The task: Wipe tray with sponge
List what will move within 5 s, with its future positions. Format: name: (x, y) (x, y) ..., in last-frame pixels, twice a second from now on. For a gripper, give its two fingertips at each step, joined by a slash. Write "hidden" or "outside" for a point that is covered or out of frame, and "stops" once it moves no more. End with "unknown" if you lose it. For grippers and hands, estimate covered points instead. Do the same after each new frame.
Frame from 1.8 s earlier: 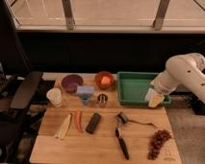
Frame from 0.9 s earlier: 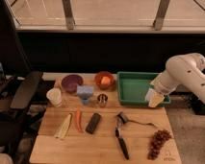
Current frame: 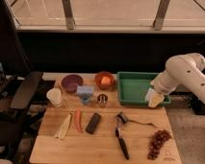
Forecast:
robot's right gripper: (150, 105)/(150, 86) (150, 105)/(150, 86) (138, 102)/(135, 82) (121, 101)/(118, 81) (122, 101)/(119, 81) (112, 96)/(109, 79) (97, 94)/(94, 78) (92, 94)/(89, 78) (88, 96)/(84, 80) (85, 96)/(82, 81) (83, 96)/(81, 86)

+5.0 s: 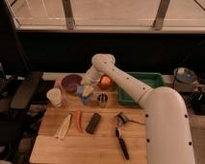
blue sponge: (85, 91) (90, 87) (102, 84) (116, 82) (122, 82) (128, 84) (133, 87) (136, 88) (136, 90) (137, 91) (140, 89)
robot's right gripper: (83, 96)/(81, 86) (86, 90)/(86, 89) (98, 83)/(98, 82) (118, 82)/(118, 81) (118, 82)/(118, 81) (121, 83)/(121, 82) (131, 87)/(131, 86) (134, 89)/(134, 88) (134, 89)/(134, 88) (135, 91)/(135, 90) (139, 89)/(139, 88)

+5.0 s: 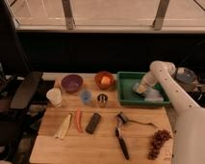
blue sponge: (140, 89) (136, 89) (135, 92) (142, 94) (142, 90) (136, 89) (134, 90) (134, 90) (134, 88) (135, 86) (136, 90)
white paper towel: (154, 95) (154, 95) (154, 95) (154, 95) (153, 93) stops
robot's right gripper: (139, 89)/(139, 88) (134, 88)/(134, 87) (131, 92)/(132, 92) (140, 96)/(140, 95) (141, 89)/(141, 88) (132, 89)/(132, 89) (131, 91)/(132, 90) (131, 91)/(132, 90) (132, 89)/(132, 88) (132, 86)/(133, 85) (133, 92)/(133, 91)

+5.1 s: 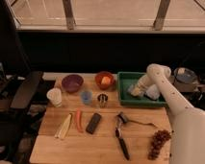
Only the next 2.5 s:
robot's right gripper: (134, 92)/(134, 92) (135, 93)/(135, 92) (135, 93)/(135, 92) (135, 93)/(135, 92) (137, 89)/(137, 89) (136, 88)/(136, 87)

